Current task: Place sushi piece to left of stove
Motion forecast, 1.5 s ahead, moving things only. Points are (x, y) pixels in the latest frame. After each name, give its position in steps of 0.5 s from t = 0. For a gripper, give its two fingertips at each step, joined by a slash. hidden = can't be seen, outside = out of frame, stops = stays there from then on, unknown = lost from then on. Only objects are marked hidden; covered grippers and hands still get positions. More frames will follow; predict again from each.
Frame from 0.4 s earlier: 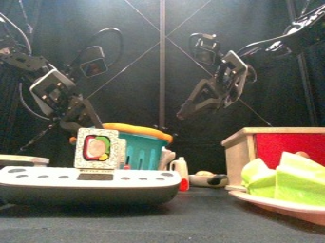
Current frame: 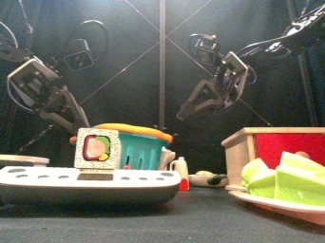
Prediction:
toy sushi piece: hidden (29, 148) (23, 158) hidden
left gripper: (87, 143)/(94, 142) (34, 144)/(44, 143) (16, 155)/(27, 153) (16, 174)/(29, 171)
right gripper: (178, 117)/(181, 119) (172, 123)/(176, 126) (168, 123)/(171, 126) (167, 123)/(171, 125)

